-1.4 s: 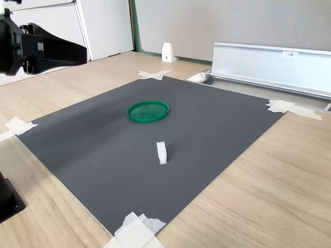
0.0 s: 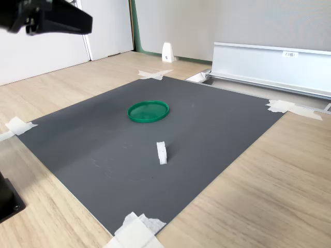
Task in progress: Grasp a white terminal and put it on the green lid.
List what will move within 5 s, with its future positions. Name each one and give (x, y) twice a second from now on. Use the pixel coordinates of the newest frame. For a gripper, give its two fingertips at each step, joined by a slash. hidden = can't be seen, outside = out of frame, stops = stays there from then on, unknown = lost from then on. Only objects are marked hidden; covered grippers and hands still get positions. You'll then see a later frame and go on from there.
white terminal block: (162, 153) (162, 153) (162, 153) (162, 153) (162, 153) (162, 153) (162, 153) (162, 153) (162, 153) (162, 153) (161, 108)
black gripper: (92, 26)/(90, 24) (105, 39)/(109, 36) (107, 54)/(120, 50) (110, 67)/(140, 59) (122, 85)/(159, 76) (135, 103)/(178, 93) (138, 121)/(182, 109) (142, 150)/(183, 139) (142, 164)/(180, 155) (155, 165)/(173, 160) (156, 116)/(169, 113)

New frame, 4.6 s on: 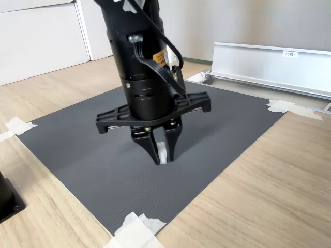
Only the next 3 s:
white terminal block: (162, 153) (161, 97) (140, 65) (142, 86) (148, 107) (148, 110) (148, 110)
black gripper: (158, 164)/(171, 161) (156, 104)/(168, 101) (137, 72)/(147, 70) (139, 92)/(148, 90) (142, 104)/(156, 101) (133, 80)/(160, 72) outside

